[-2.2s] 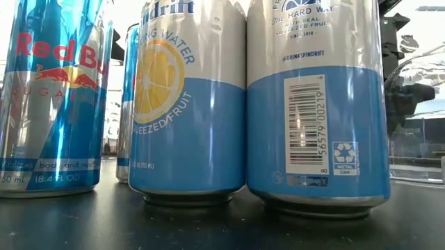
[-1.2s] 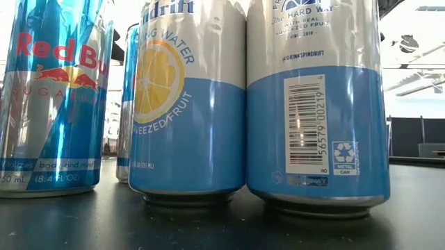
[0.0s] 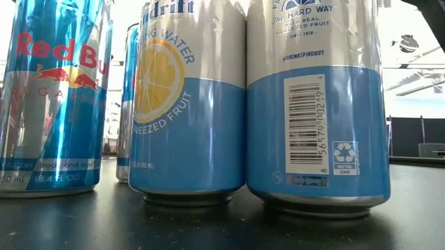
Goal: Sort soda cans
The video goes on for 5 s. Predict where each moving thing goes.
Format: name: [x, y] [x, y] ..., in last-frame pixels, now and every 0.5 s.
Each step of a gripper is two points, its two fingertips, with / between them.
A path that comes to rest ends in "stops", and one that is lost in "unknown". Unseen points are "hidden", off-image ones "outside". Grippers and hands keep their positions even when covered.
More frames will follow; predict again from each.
right gripper: [299, 104]/[316, 104] [299, 104]/[316, 104] [299, 104]/[316, 104] [300, 104]/[318, 104] [309, 104]/[327, 104] [327, 110]/[344, 110] [330, 114]/[348, 114] stops

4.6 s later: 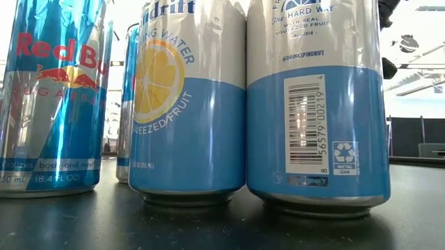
clear plastic bin: hidden hidden hidden hidden [170, 133] [164, 132] [154, 132] [144, 133] [136, 134] [131, 135] [128, 136]
left gripper: outside [149, 132]/[160, 132] [149, 133]/[158, 133] [149, 135]/[154, 135] [142, 133]/[147, 133] [110, 130]/[115, 130] [82, 128]/[87, 128] [71, 128]/[76, 128] [63, 128]/[68, 128] [59, 128]/[64, 128] [57, 128]/[65, 128]
right gripper: [330, 115]/[348, 115] [330, 115]/[348, 115] [330, 115]/[348, 115] [330, 115]/[348, 115] [330, 115]/[348, 115] [328, 115]/[346, 115] [325, 115]/[342, 115] [322, 115]/[339, 115] stops

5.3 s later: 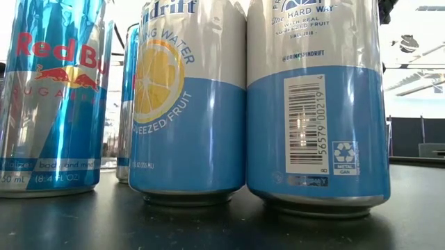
left gripper: [56, 128]/[66, 128] [63, 111]/[80, 111] [76, 108]/[94, 108] [84, 112]/[100, 112] [89, 121]/[105, 121] [90, 127]/[105, 127] [93, 129]/[108, 128] [99, 130]/[113, 128] [103, 112]/[120, 112] [124, 85]/[141, 85] [138, 80]/[156, 80]
right gripper: [320, 115]/[337, 115] [320, 115]/[337, 115] [320, 115]/[337, 115] [320, 115]/[337, 115] [320, 115]/[337, 115] [320, 115]/[337, 115] [320, 115]/[337, 115] [320, 115]/[337, 115] [320, 115]/[337, 115] [325, 106]/[343, 106] [321, 99]/[339, 99]

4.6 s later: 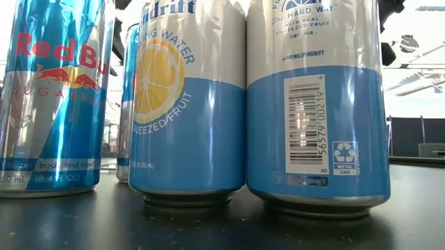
left gripper: [129, 80]/[146, 80] [141, 80]/[158, 80] [153, 80]/[170, 80] [157, 82]/[174, 82] stops
right gripper: [327, 104]/[344, 104] [320, 97]/[337, 97] [313, 90]/[330, 90] [313, 90]/[330, 90] [313, 90]/[330, 90] [313, 90]/[330, 90] [313, 90]/[330, 90] [313, 90]/[330, 90] [313, 90]/[330, 90] [315, 95]/[332, 95] [318, 104]/[335, 104]

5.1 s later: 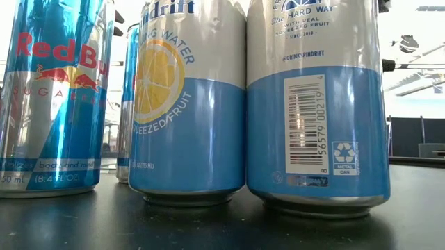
clear plastic bin: hidden hidden hidden [337, 139] [339, 139] [336, 138] [334, 134] [344, 129] [375, 125] [391, 128] [405, 129]
right gripper: [320, 108]/[337, 108] [327, 118]/[344, 118] [327, 128]/[341, 128] [327, 142]/[337, 142] [330, 144]/[335, 144] [339, 142]/[344, 142] [358, 138]/[363, 138] [387, 132]/[392, 132] [398, 129]/[403, 129] [405, 135]/[410, 135] [411, 139]/[417, 139]

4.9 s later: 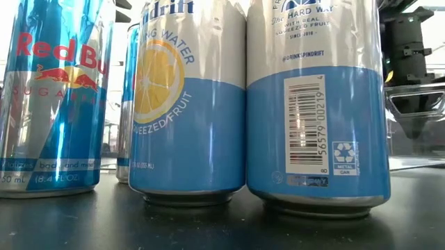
clear plastic bin: [403, 129] [410, 128] stops
right gripper: [410, 140]/[416, 140] [416, 139]/[421, 139] [420, 138]/[426, 138] [421, 138]/[427, 138] [416, 131]/[421, 131] [415, 126]/[421, 126] [416, 126]/[421, 126] [419, 126]/[424, 126] [417, 125]/[423, 125] [413, 125]/[422, 125] [403, 118]/[422, 117]

